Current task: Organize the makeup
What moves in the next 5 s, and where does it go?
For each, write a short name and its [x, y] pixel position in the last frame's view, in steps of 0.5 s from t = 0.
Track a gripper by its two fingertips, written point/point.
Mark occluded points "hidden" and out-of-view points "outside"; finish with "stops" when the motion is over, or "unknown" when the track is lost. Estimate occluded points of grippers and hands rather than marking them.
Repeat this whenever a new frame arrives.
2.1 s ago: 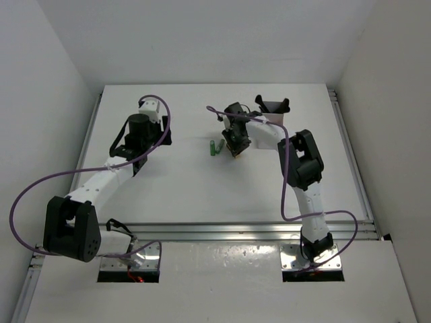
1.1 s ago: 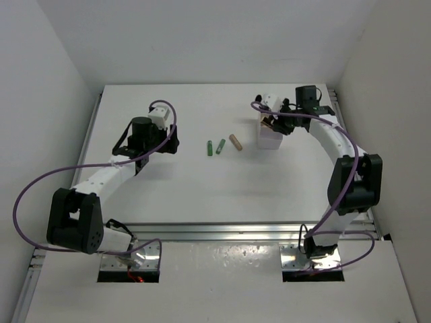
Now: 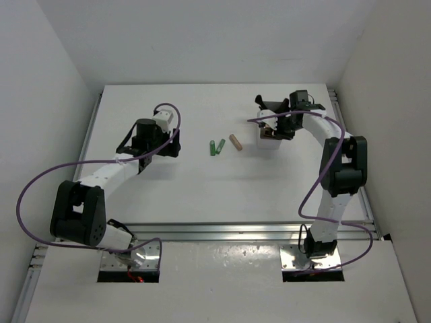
green makeup tube: [212, 148] [212, 148] [212, 148] [212, 148] [212, 148] [209, 148] [205, 147] hidden hidden hidden [271, 137]
robot's left gripper: [164, 143]/[181, 147] [165, 143]/[181, 147] [165, 143]/[182, 147] [186, 142]/[201, 148] [202, 138]/[216, 141] [206, 146]/[213, 147] [211, 132]/[214, 133] [277, 109]/[278, 113] [277, 129]/[278, 132] [270, 122]/[277, 138] [207, 85]/[224, 93]
robot's right gripper: [278, 138]/[278, 133] [278, 138]/[279, 133] [276, 139]/[277, 129] [273, 125]/[285, 107] [269, 136]/[286, 127] [274, 133]/[291, 124] [289, 128]/[308, 123] [305, 124]/[326, 123] [308, 124]/[329, 123] [301, 127]/[323, 124] [261, 114]/[278, 104]

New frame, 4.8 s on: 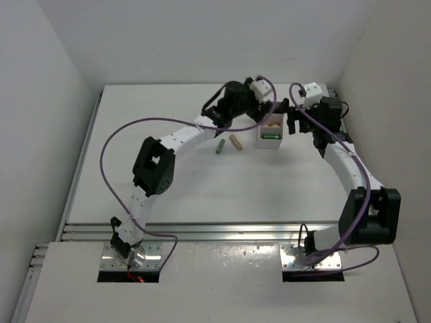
beige makeup tube: [236, 142] [236, 142] [236, 142] [237, 142] [248, 127] [265, 112] [269, 127] stops
green makeup tube: [220, 146] [220, 146] [220, 146] [220, 146] [220, 146] [220, 146] [220, 146] [220, 146] [219, 145] hidden [268, 125]
robot's left gripper: [257, 94]/[269, 109] [170, 124]/[188, 127] [163, 130]/[180, 132] [173, 136]/[189, 139] [180, 135]/[195, 140] [189, 139]/[203, 146] [194, 143]/[207, 151] [206, 136]/[220, 146] [215, 142]/[224, 148] [222, 142]/[224, 143] [269, 125]/[269, 127]
robot's right gripper: [287, 121]/[308, 115] [232, 130]/[245, 121] [228, 143]/[238, 134] [234, 144]/[237, 142] [239, 115]/[242, 112] [273, 128]/[274, 124] [270, 137]/[271, 129] [271, 136]/[281, 120] [277, 127]/[293, 115] [294, 116]/[313, 108] [302, 119]/[321, 115]

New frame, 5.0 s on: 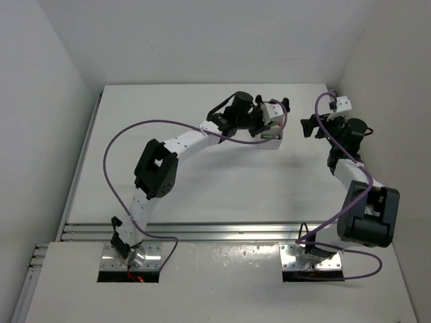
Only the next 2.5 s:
green makeup tube: [268, 125] [272, 135] hidden [272, 137] stops
robot's left gripper: [269, 125]/[270, 128] [276, 129]/[277, 131] [270, 116]/[276, 134] [200, 70]/[220, 80] [145, 136]/[166, 142] [138, 152]/[160, 158]
robot's right gripper: [302, 119]/[321, 115] [302, 121]/[321, 117] [301, 122]/[321, 118] [315, 122]/[333, 131] [313, 153]/[331, 168] [302, 163]/[323, 176]

